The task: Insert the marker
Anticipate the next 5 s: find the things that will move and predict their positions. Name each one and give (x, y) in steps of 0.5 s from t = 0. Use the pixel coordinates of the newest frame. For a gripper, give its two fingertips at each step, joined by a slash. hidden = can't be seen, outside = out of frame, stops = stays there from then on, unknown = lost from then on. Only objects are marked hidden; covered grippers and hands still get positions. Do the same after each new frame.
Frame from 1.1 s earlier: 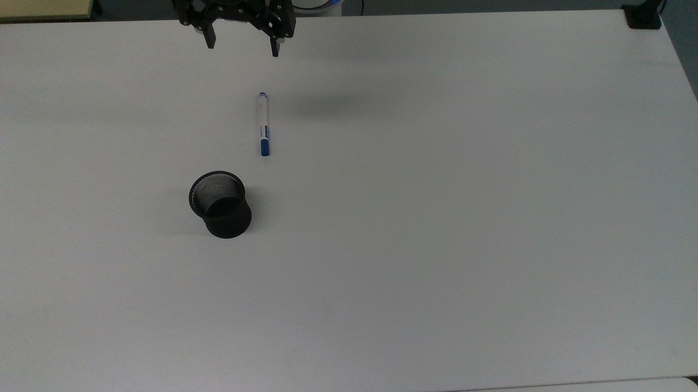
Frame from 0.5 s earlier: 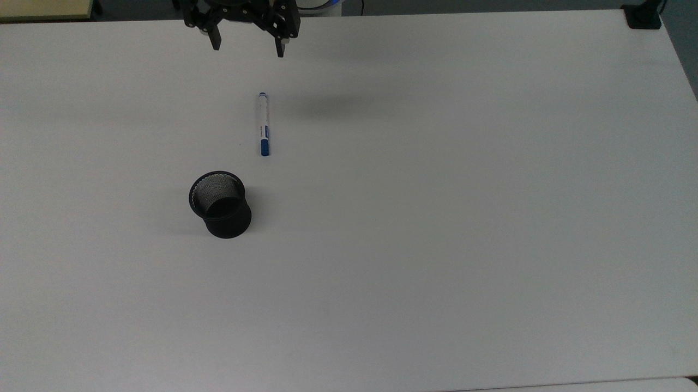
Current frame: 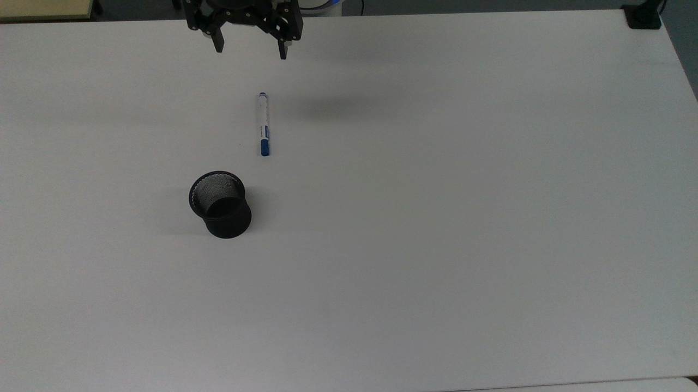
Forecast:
blue and white marker: (264, 124) (264, 124) (264, 124) (264, 124) (264, 124) (264, 124) (263, 125) (252, 124) (211, 134) (172, 166) (179, 190)
gripper: (224, 49)/(282, 55) (239, 86)/(291, 87) (251, 121)/(295, 118) (243, 140)/(283, 137) (254, 149)/(276, 147) (260, 149)/(271, 148) (261, 149)/(269, 148) (250, 146)/(259, 145) (203, 140)/(214, 140) (147, 175)/(159, 176) (169, 200)/(180, 201)

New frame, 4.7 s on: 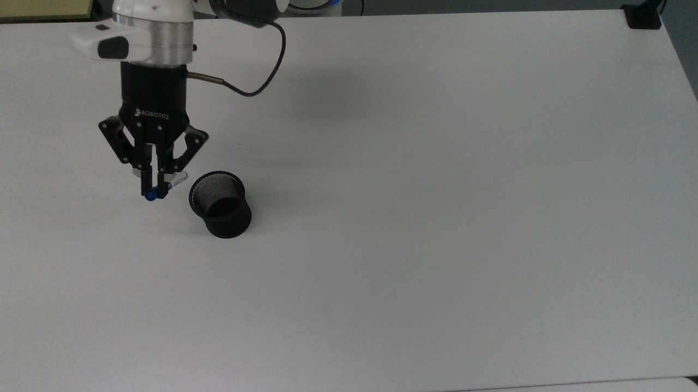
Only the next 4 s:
blue and white marker: (167, 186) (190, 193) (193, 190) (205, 191) (239, 214) stops
black mesh pen cup: (220, 204) (233, 209) (239, 211) stops
gripper: (148, 192)/(160, 194) (177, 202)/(188, 204) (178, 200)/(189, 202) (190, 199)/(201, 200) (227, 225)/(237, 226) (211, 219)/(245, 224) (206, 178)/(260, 186) (229, 66)/(286, 69) (216, 50)/(274, 55)

